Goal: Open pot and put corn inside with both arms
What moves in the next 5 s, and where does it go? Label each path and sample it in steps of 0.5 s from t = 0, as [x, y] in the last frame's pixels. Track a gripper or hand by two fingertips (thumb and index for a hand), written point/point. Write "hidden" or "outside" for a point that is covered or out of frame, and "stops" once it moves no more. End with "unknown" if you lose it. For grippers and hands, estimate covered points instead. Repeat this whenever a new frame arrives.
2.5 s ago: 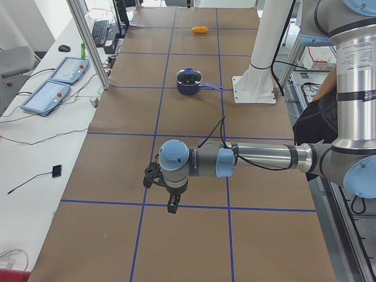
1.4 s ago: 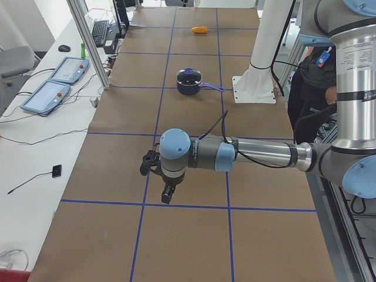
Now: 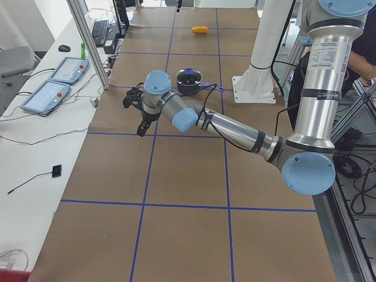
glass lid with blue knob: [189, 76] [189, 76] [189, 76] [189, 76] [189, 76] [189, 75] [188, 75] [187, 81] [186, 88] [188, 114] [190, 139]
bystander's hand: outside [327, 43]/[324, 48] [327, 43]/[324, 47] [328, 43]/[325, 47] [329, 43]/[325, 46] [330, 43]/[325, 47] [331, 43]/[324, 47] [342, 60]/[332, 63] [351, 75]/[339, 77] stops
robot's left gripper: [142, 135]/[152, 119] [156, 104]/[162, 91] [176, 81]/[179, 71] [188, 75]/[188, 66] [191, 75]/[191, 66] [190, 77]/[190, 68] [188, 76]/[188, 70] [185, 76]/[186, 70] [184, 92]/[187, 85] [184, 117]/[189, 111] [186, 143]/[193, 136]

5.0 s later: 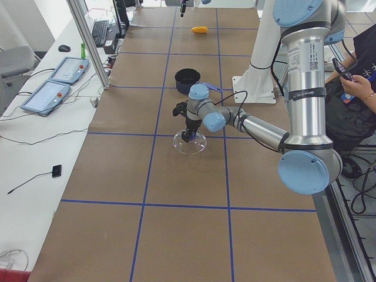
glass lid with blue knob: [190, 142] [190, 149] [190, 154] stops
yellow corn cob: [200, 30] [200, 30] [200, 30] [200, 30] [200, 30] [200, 30] [200, 30] [196, 32] [187, 37] [179, 41] [177, 53]
robot's left gripper: [186, 145]/[193, 138] [187, 154]/[194, 146] [180, 154]/[189, 143] [160, 173]/[172, 159] [163, 196]/[175, 179] [165, 198]/[177, 179] [165, 197]/[177, 179] [165, 197]/[177, 179] [165, 197]/[177, 179] [171, 196]/[179, 176] [177, 193]/[181, 172]
robot's right gripper: [182, 18]/[182, 13] [182, 18]/[182, 13] [182, 18]/[182, 13] [183, 18]/[183, 13] [190, 20]/[190, 16] [198, 25]/[198, 20] [200, 31]/[200, 26] [200, 33]/[199, 31] [193, 38]/[192, 36] [179, 44]/[179, 42] [176, 55]/[177, 53]

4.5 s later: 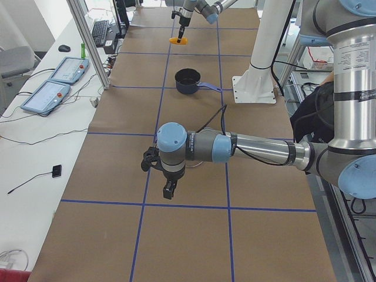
yellow corn cob: [179, 41] [177, 53] [184, 68] [186, 76] [187, 81] stops
robot's left gripper: [171, 196]/[179, 176] [177, 193]/[181, 172] [177, 193]/[182, 172] [178, 193]/[182, 172] [178, 194]/[182, 173] [178, 197]/[182, 176] [176, 202]/[181, 181] stops
robot's right gripper: [179, 44]/[179, 42] [176, 55]/[177, 53] [184, 73]/[185, 70] [187, 77]/[189, 71] [178, 68]/[180, 62] [162, 42]/[163, 36] [167, 18]/[166, 12] [184, 10]/[183, 4] [190, 8]/[189, 2] stops

